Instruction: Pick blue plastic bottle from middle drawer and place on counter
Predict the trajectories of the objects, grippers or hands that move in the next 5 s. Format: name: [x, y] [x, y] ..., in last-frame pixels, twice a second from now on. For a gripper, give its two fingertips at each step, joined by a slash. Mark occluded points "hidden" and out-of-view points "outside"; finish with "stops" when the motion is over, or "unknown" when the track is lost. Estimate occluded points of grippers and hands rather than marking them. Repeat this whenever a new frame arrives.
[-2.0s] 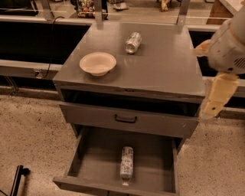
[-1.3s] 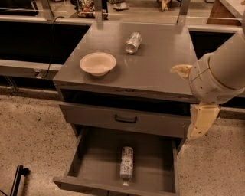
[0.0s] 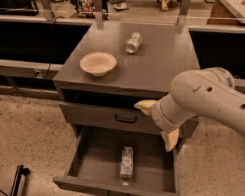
robot gripper with yellow fingers: [134, 106]/[168, 151] [113, 126]/[156, 156] [105, 140]/[150, 159] [103, 147]/[147, 161] [102, 151]/[143, 160] [102, 156]/[140, 161] [107, 162]/[139, 168] [113, 167]/[138, 172] [119, 168]/[137, 172] [117, 167]/[135, 171] [118, 163]/[136, 168]

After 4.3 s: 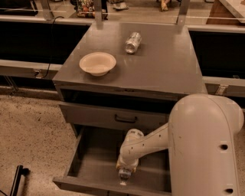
clear plastic bottle with blue label: [127, 164] [127, 161] [131, 154] [141, 139] [153, 119] [165, 100] [172, 83] [158, 66] [147, 61] [139, 62] [136, 64]
robot gripper with yellow fingers: [117, 168]/[135, 171] [118, 165]/[135, 169] [120, 157]/[139, 162] [128, 141]/[149, 147] [140, 123]/[163, 129] [151, 105]/[176, 110] [158, 90]/[185, 94] [144, 67]/[168, 75] [134, 60]/[155, 71] [127, 60]/[147, 72] [123, 60]/[147, 74]

